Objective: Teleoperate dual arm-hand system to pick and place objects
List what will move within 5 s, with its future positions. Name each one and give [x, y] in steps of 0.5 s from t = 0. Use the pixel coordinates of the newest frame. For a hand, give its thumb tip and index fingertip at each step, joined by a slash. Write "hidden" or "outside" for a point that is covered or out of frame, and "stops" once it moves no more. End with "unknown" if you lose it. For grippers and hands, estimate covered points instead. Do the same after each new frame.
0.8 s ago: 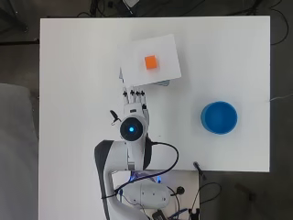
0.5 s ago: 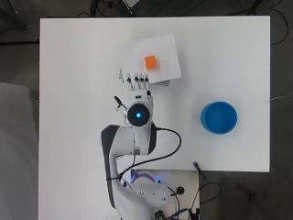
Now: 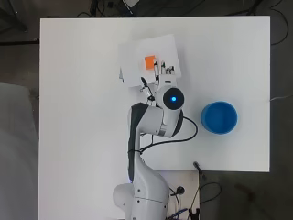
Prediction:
orange cube: [151, 62] [151, 62] [151, 62] [150, 63] [150, 64] [149, 63] [169, 76] [202, 92] [210, 104] [217, 115] [223, 115]
five-fingered robot hand: [142, 77]/[155, 59] [144, 77]/[148, 58] [138, 67]/[150, 46] [137, 64]/[150, 45] [140, 67]/[150, 53] [140, 67]/[149, 54] [159, 78]/[169, 67] [191, 91]/[204, 84] [201, 100]/[214, 96] [207, 110]/[221, 108] [214, 110]/[228, 108]

